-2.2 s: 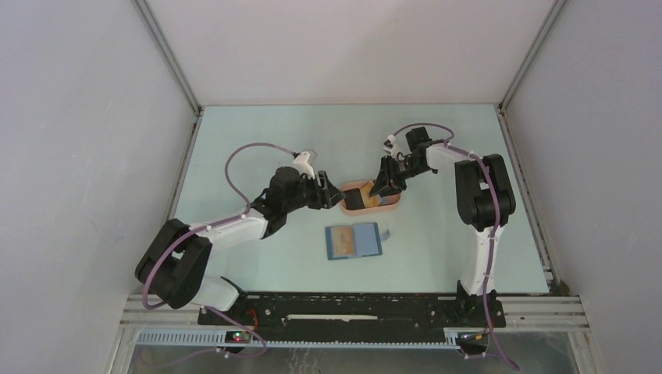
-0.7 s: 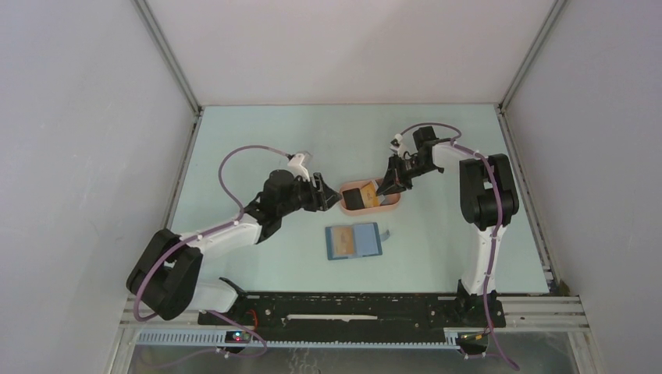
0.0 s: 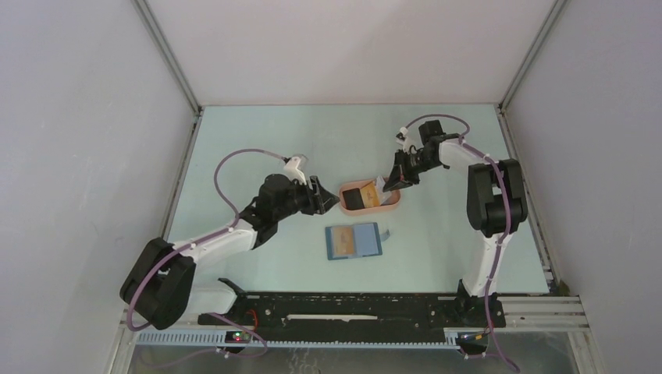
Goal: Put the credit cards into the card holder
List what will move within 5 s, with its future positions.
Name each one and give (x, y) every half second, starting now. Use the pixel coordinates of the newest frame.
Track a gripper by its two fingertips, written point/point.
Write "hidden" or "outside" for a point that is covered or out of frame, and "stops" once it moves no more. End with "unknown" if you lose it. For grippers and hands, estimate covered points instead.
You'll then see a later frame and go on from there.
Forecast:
white credit card: (382, 190) (383, 183) (380, 188) (367, 200) (366, 205) (363, 219) (361, 229) (360, 234) (359, 236) (364, 236) (361, 228)
robot's left gripper: (326, 197)/(338, 198) (324, 200)/(334, 202) (340, 199)/(346, 206) (355, 197)/(357, 202) (360, 199)/(360, 199) (358, 212)/(358, 212) (358, 221)/(358, 221) (358, 224)/(358, 224) (356, 225)/(357, 227) (324, 210)/(335, 222) (310, 225)/(326, 229)
robot's right gripper: (385, 189)/(385, 189) (393, 178)/(393, 178) (388, 191)/(388, 191) (377, 202)/(377, 202) (373, 206)/(373, 206) (372, 215)/(371, 206) (368, 223)/(367, 216) (366, 225)/(365, 224) (365, 227)/(365, 227) (372, 230)/(372, 230) (368, 222)/(368, 222)

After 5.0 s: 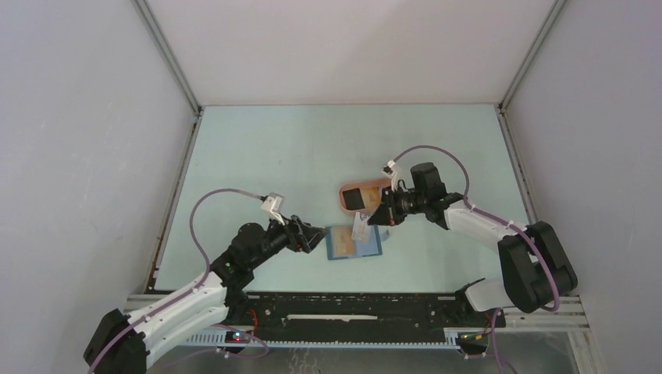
white credit card: (361, 227) (360, 232) (359, 236) (357, 241) stops
robot's left gripper: (310, 224)/(326, 229) (310, 236)/(323, 236) (312, 243)/(322, 243) (317, 244)/(327, 243) (320, 242)/(330, 242) (322, 240)/(332, 240) stops
robot's right gripper: (368, 222)/(368, 222) (368, 227)/(368, 227) (369, 228)/(369, 228) (366, 237)/(366, 237) (361, 235)/(361, 235) stops

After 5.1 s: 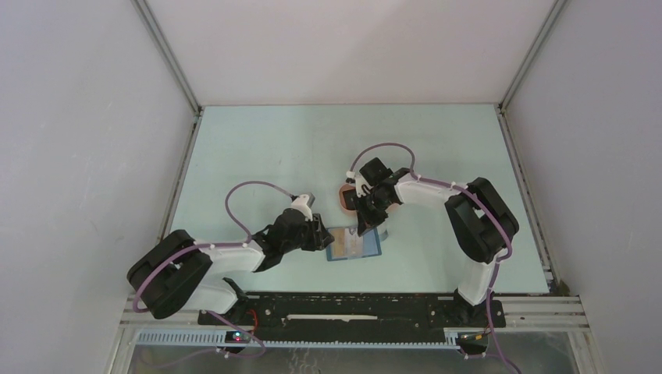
robot's left gripper: (325, 238)/(333, 238) (326, 237)/(333, 238) (326, 237)/(333, 238) (327, 238)/(335, 239) (328, 239)/(336, 240) (330, 237)/(338, 238) (328, 241)/(332, 241) (334, 246)/(335, 246) (336, 246)/(337, 246) (330, 229)/(335, 231) (309, 203)/(331, 211)
robot's right gripper: (360, 234)/(360, 234) (358, 234)/(358, 234) (351, 236)/(359, 233) (352, 237)/(362, 232) (346, 240)/(356, 237) (352, 240)/(362, 234) (361, 238)/(361, 238) (359, 241)/(359, 241) (360, 242)/(360, 242) (369, 214)/(371, 212) (374, 184)/(383, 168)

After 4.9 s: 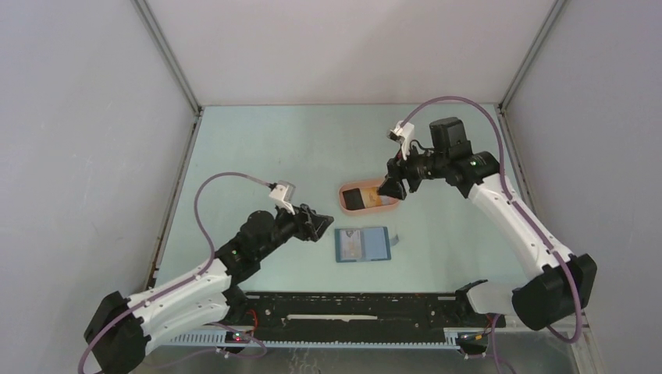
robot's left gripper: (316, 211)/(332, 217) (309, 203)/(331, 209) (314, 210)/(337, 214) (325, 206)/(344, 207) (334, 207)/(349, 207) (338, 207)/(351, 207) (339, 207)/(351, 206) (339, 208)/(351, 207) (340, 202)/(352, 202) (337, 201)/(349, 201) (333, 203)/(344, 204)
robot's right gripper: (377, 192)/(385, 179) (362, 183)/(372, 175) (364, 188)/(379, 187) (365, 190)/(383, 191) (362, 191)/(378, 192) (360, 189)/(375, 192) (359, 186)/(371, 191) (358, 193)/(368, 196) (365, 191)/(371, 193) (367, 190)/(372, 192) (371, 192)/(371, 192)

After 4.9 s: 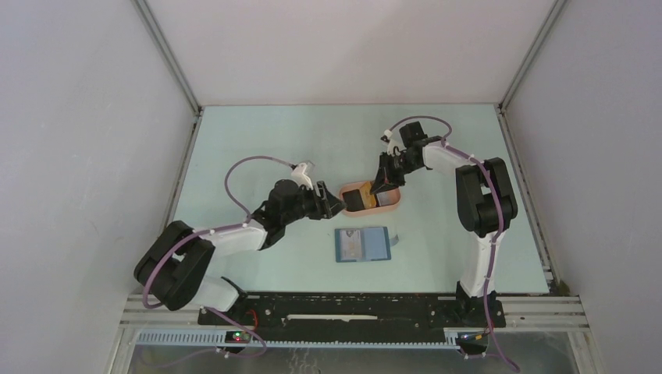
orange credit card: (367, 195) (367, 191) (364, 187) (360, 187) (355, 193) (354, 195) (351, 199) (348, 223) (348, 243) (353, 242) (355, 242)
robot's left gripper: (333, 204)/(345, 204) (328, 203)/(339, 204) (327, 203)/(338, 206) (330, 198)/(336, 204) (343, 200)/(345, 204) (350, 198)/(350, 198) (347, 198)/(347, 198) (338, 230)/(338, 230) (344, 242)/(344, 242) (350, 238)/(350, 238) (351, 233)/(351, 233)
robot's right gripper: (371, 192)/(371, 192) (374, 187)/(374, 187) (375, 176)/(375, 176) (368, 183)/(368, 183) (364, 188)/(364, 188) (363, 190)/(363, 190) (366, 196)/(364, 191) (378, 223)/(378, 214) (380, 250)/(377, 238) (380, 251)/(376, 242) (380, 252)/(378, 245)

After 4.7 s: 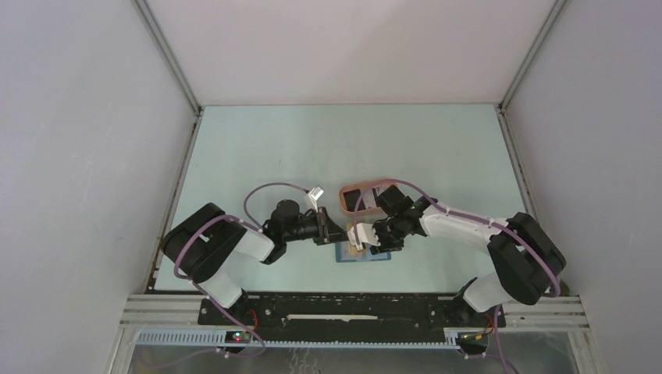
robot's right gripper: (380, 252)/(377, 244) (380, 252)/(378, 246) (380, 252)/(378, 246) (380, 252)/(378, 246) (380, 252)/(378, 247) (380, 252)/(378, 247) (380, 252)/(378, 247) (380, 252)/(378, 247) (380, 252)/(378, 246) (379, 251)/(377, 243) (357, 257)/(357, 257)

